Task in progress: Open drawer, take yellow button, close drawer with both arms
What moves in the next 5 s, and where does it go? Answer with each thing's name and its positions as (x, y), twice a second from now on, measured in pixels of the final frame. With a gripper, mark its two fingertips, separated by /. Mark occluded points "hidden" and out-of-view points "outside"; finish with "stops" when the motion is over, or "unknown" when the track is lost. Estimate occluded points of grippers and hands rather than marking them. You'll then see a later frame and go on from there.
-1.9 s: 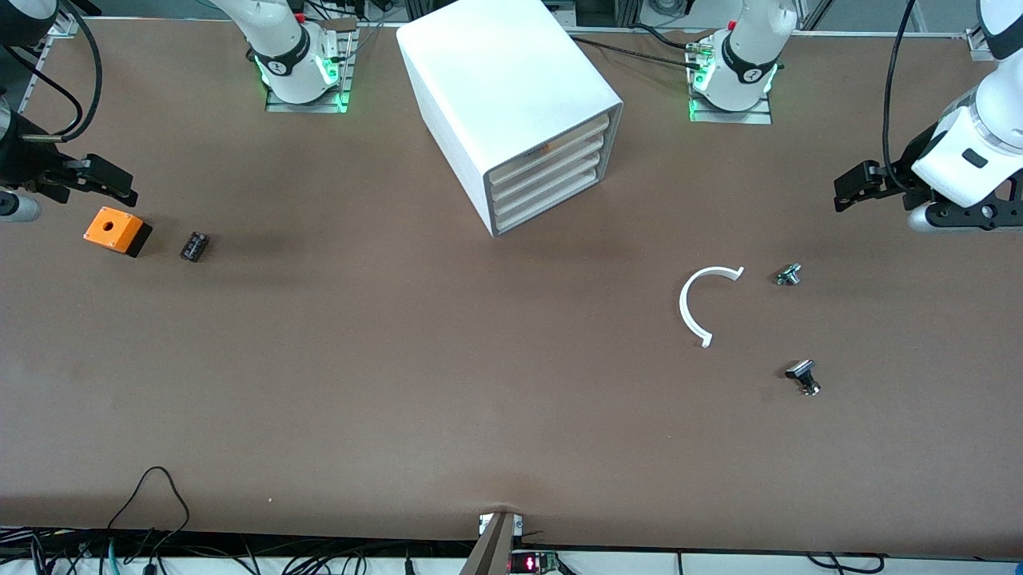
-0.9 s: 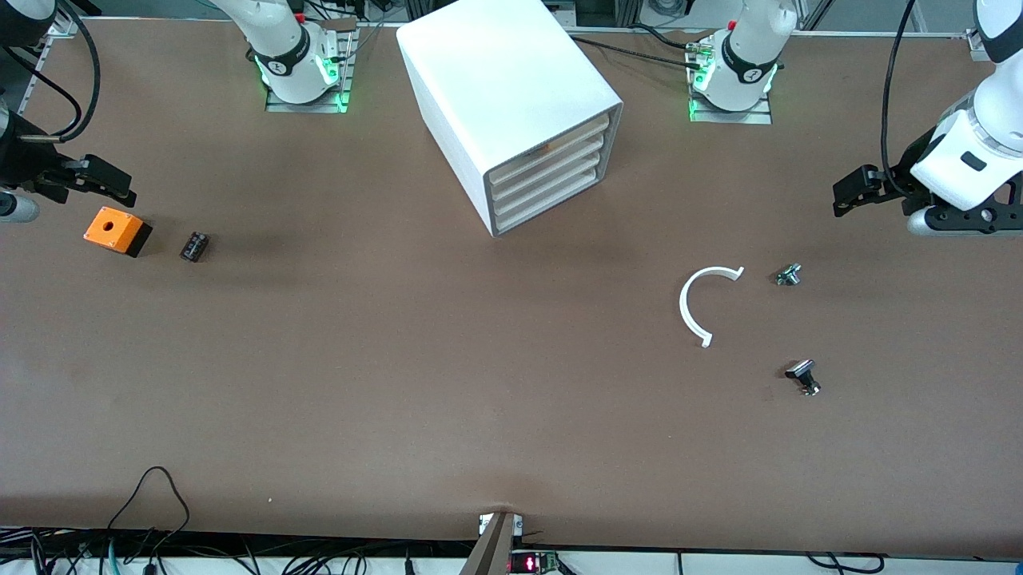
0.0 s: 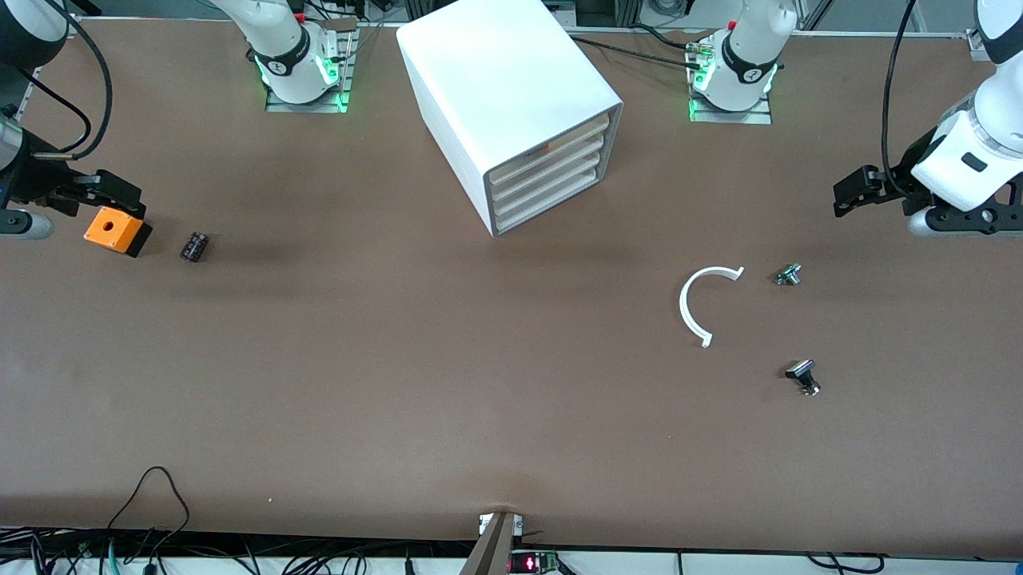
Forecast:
robot's left gripper: (838, 211)/(902, 210) (842, 212)/(906, 210) (843, 212)/(905, 210) (839, 212)/(900, 210) (781, 196)/(836, 198) (717, 178)/(759, 184) (669, 155)/(700, 169) (616, 146)/(643, 159) (587, 139)/(613, 152) (566, 139)/(591, 151) (562, 136)/(581, 145)
robot's right gripper: (78, 211)/(140, 214) (99, 214)/(161, 214) (103, 215)/(165, 209) (129, 211)/(191, 200) (130, 205)/(193, 193) (141, 211)/(204, 198) (198, 233)/(261, 217) (247, 236)/(305, 217) (293, 233)/(338, 190) (313, 233)/(339, 180) (343, 240)/(362, 187)

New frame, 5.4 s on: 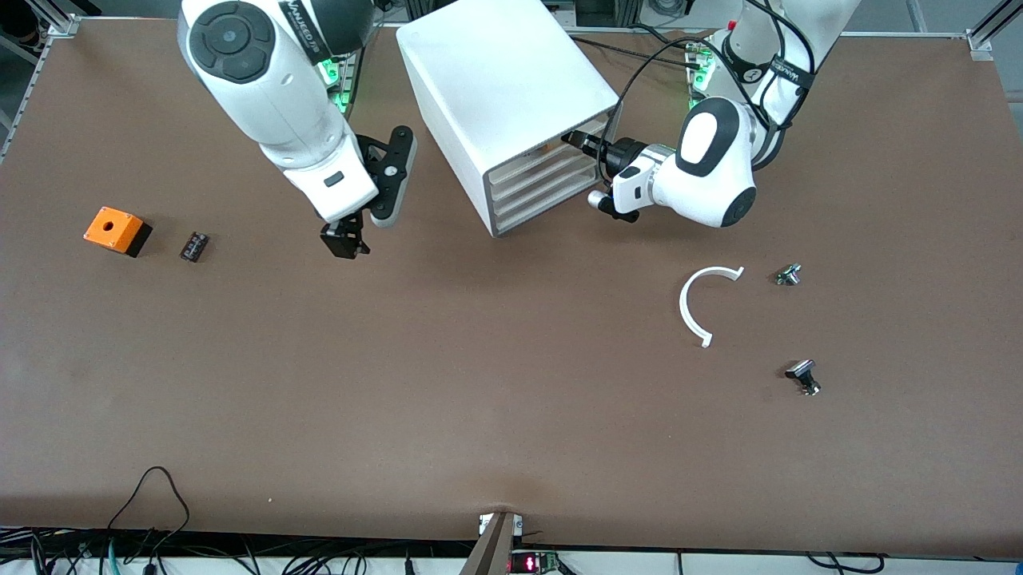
white drawer: (524, 107) (534, 122) (552, 147) (569, 172) (580, 188) stops
yellow button with black body: hidden (539, 156) (557, 183) (575, 210) (587, 227) stops
robot's left gripper: (564, 135)/(573, 140) (575, 148)/(583, 153) (609, 189)/(617, 193) (621, 208)/(633, 213) (655, 222)/(684, 233) (710, 231)/(751, 249) (776, 233)/(821, 249) (837, 216)/(894, 230) (844, 207)/(908, 211) stops
robot's right gripper: (363, 251)/(379, 198) (417, 249)/(426, 197) (445, 254)/(450, 202) (493, 224)/(491, 173) (512, 214)/(507, 165) (546, 219)/(538, 173) (558, 219)/(548, 174) (571, 222)/(560, 177) (572, 239)/(563, 194) (573, 247)/(564, 204) (576, 246)/(568, 207)

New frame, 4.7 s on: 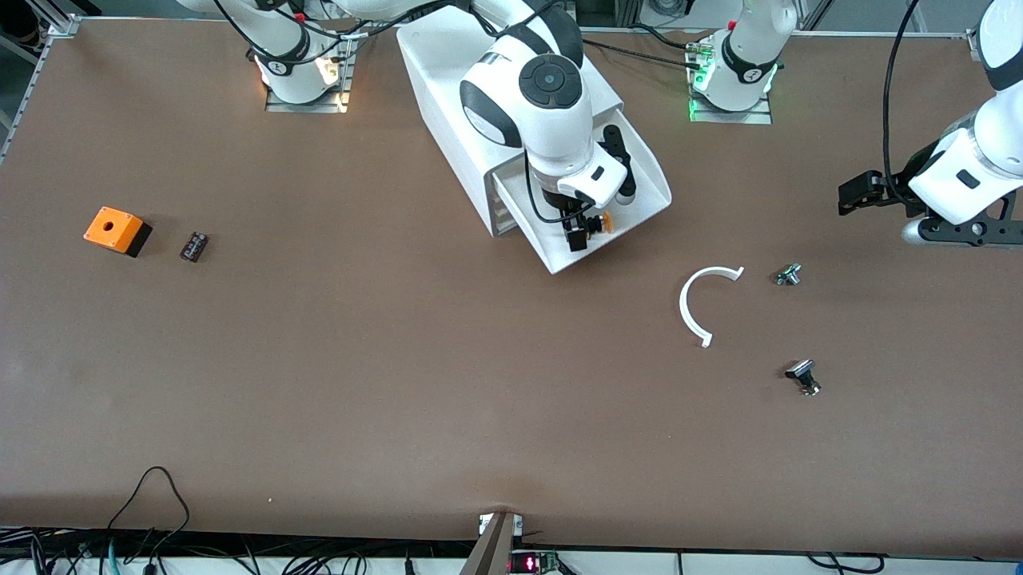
yellow button with black body: (587, 227) (587, 227) (585, 216) (583, 206) (571, 195) (546, 191) (533, 193) (520, 194) (484, 203) (431, 240) (323, 283)
robot's right gripper: (576, 246)/(566, 203) (575, 242)/(569, 214) (575, 238)/(571, 220) (573, 223)/(569, 203) (561, 206)/(557, 186) (528, 201)/(526, 179) (508, 209)/(506, 187) (504, 208)/(502, 186) (462, 215)/(465, 193) (404, 236)/(419, 219) (304, 264)/(327, 258)

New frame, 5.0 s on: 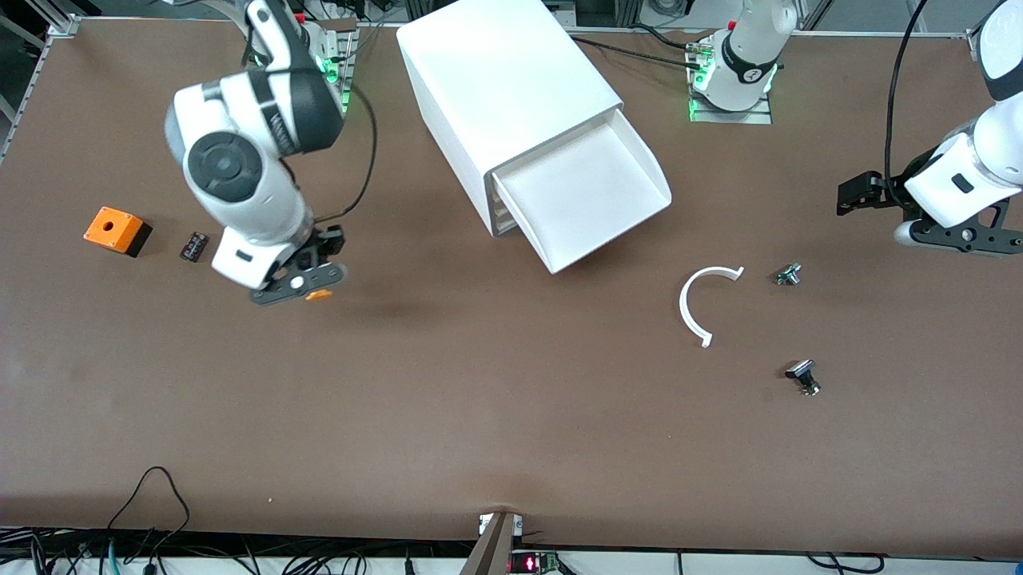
white drawer: (580, 188) (580, 188) (580, 188) (580, 188) (580, 188) (580, 188) (580, 188) (580, 188) (573, 180) (556, 158) (539, 130)
yellow button with black body: (317, 286) (274, 299) (251, 292) (232, 285) stops
robot's left gripper: (841, 210)/(902, 217) (819, 223)/(878, 230) (818, 225)/(876, 230) (818, 233)/(876, 234) (793, 245)/(847, 243) (738, 254)/(787, 245) (692, 260)/(736, 243) (651, 265)/(692, 246) (615, 245)/(656, 227) (583, 219)/(622, 199) (562, 188)/(601, 168)
robot's right gripper: (299, 266)/(322, 260) (258, 281)/(279, 277) (238, 279)/(256, 274) (210, 275)/(233, 267) (201, 280)/(242, 264) (183, 286)/(228, 268) (209, 284)/(259, 271) (108, 254)/(170, 253) (73, 244)/(136, 245) (55, 225)/(119, 233) (37, 216)/(102, 225)

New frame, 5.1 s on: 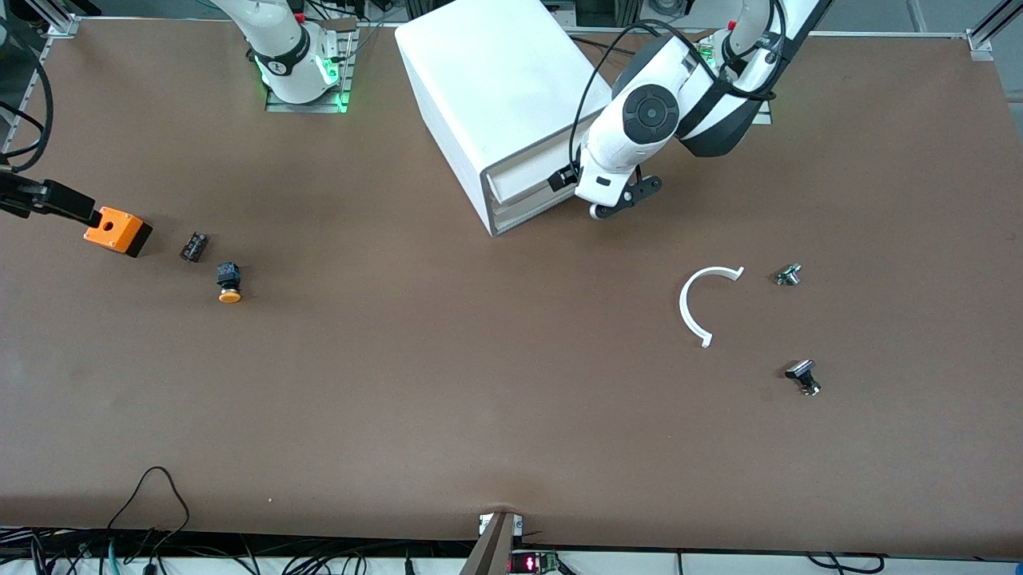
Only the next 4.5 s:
white drawer: (535, 125) (524, 107) stops
robot's left gripper: (560, 182)/(599, 162) (552, 159)/(592, 139) (556, 158)/(596, 143) (614, 212)/(655, 202) (692, 235)/(741, 237) (778, 211)/(837, 219) (809, 212)/(872, 217) (825, 214)/(888, 218) (828, 215)/(890, 219) (833, 218)/(895, 220)
robot's right gripper: (32, 212)/(97, 221) (42, 189)/(106, 195) (52, 174)/(115, 179) (83, 183)/(145, 184) (80, 191)/(142, 194) (81, 196)/(143, 199) stops

